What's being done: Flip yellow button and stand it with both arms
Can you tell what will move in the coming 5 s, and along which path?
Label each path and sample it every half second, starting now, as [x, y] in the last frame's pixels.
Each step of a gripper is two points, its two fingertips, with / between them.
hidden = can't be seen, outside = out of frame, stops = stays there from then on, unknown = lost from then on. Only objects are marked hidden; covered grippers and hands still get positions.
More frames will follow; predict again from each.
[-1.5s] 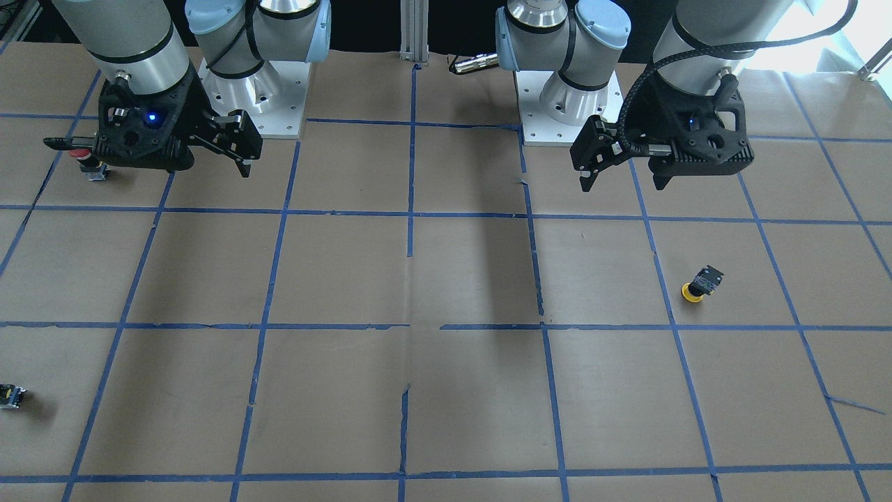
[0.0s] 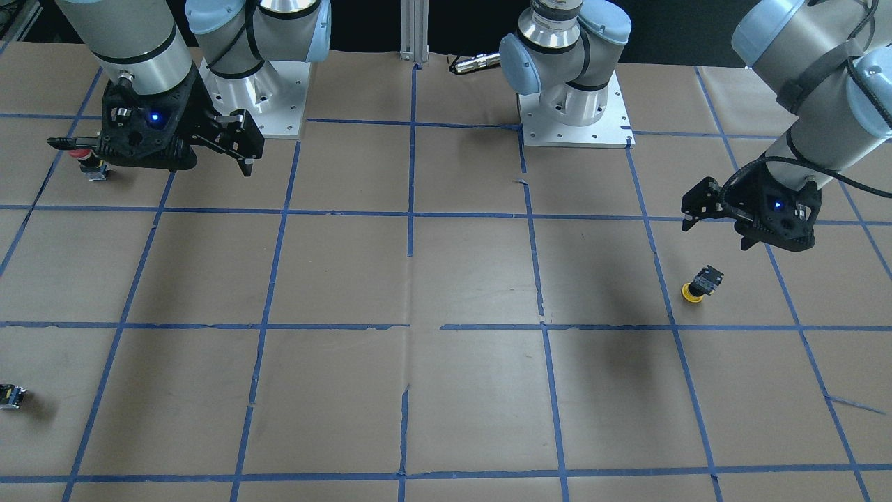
yellow push button: [702, 284] [702, 284] [702, 284] [702, 284] [694, 282] [654, 268] [614, 254] [534, 198] [458, 143] [438, 125] [417, 107]
robot's left gripper: [739, 245]/[685, 228] [745, 279]/[696, 257] [735, 290]/[690, 264] [730, 291]/[691, 267] [719, 289]/[700, 278] [703, 287]/[684, 275] [632, 257]/[617, 243] [542, 195]/[533, 176] [464, 143]/[460, 119] [432, 116]/[432, 91] [421, 111]/[422, 86]
robot's right gripper: [246, 171]/[179, 167] [247, 171]/[180, 166] [248, 170]/[181, 166] [248, 170]/[181, 166] [245, 171]/[178, 168] [251, 175]/[186, 170] [282, 183]/[232, 163] [306, 198]/[285, 158] [325, 193]/[312, 150] [336, 185]/[333, 136] [352, 164]/[353, 112]

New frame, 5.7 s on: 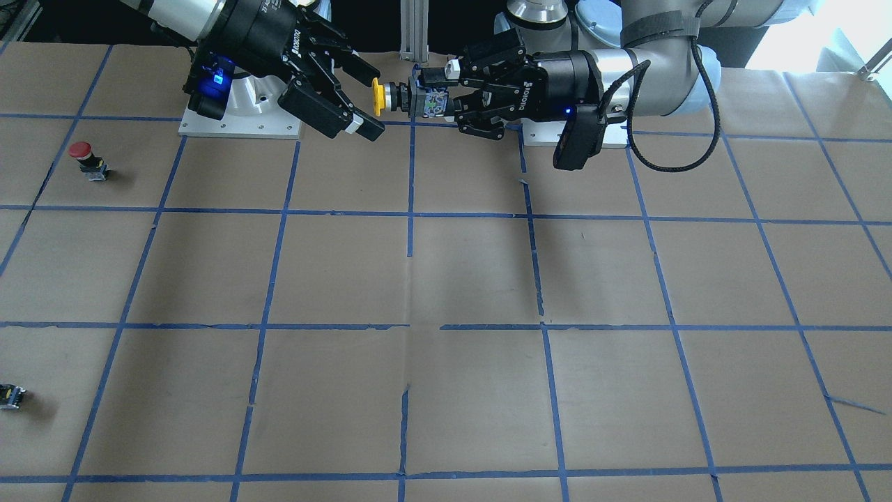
yellow push button: [411, 100] [411, 100] [411, 100] [411, 100] [387, 114] [356, 131] [264, 163] [169, 191] [112, 201] [55, 210] [26, 243]
robot's left gripper: [419, 106]/[420, 81] [419, 107]/[420, 81] [419, 107]/[420, 81] [419, 106]/[420, 80] [423, 117]/[425, 68] [432, 121]/[432, 63] [468, 163]/[446, 119] [538, 200]/[496, 174] [616, 196]/[556, 184] [641, 183]/[572, 176] [649, 173]/[580, 169]
robot's right gripper: [379, 133]/[376, 83] [380, 116]/[377, 70] [389, 107]/[387, 77] [391, 105]/[389, 84] [389, 106]/[388, 84] [353, 129]/[353, 107] [245, 172]/[242, 154] [154, 192]/[139, 179] [88, 191]/[64, 188] [58, 204]/[30, 210] [31, 234]/[4, 246]

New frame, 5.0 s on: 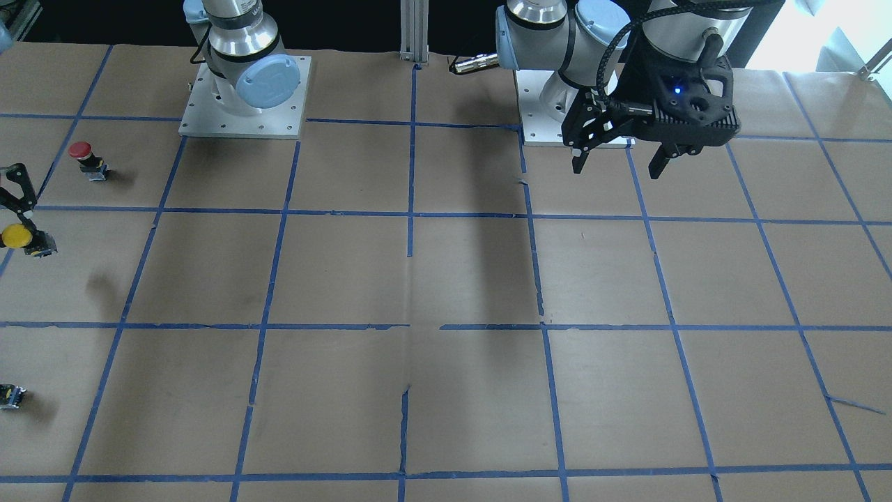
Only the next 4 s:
yellow push button: [28, 240] [33, 255] [46, 262] stops
robot's right gripper: [33, 231]/[6, 242] [31, 253]/[4, 266] [47, 255]/[22, 269] [53, 249]/[28, 263] [59, 234]/[7, 261] [33, 221]/outside [17, 211]/outside [82, 195]/[10, 194] [191, 184]/[129, 167]

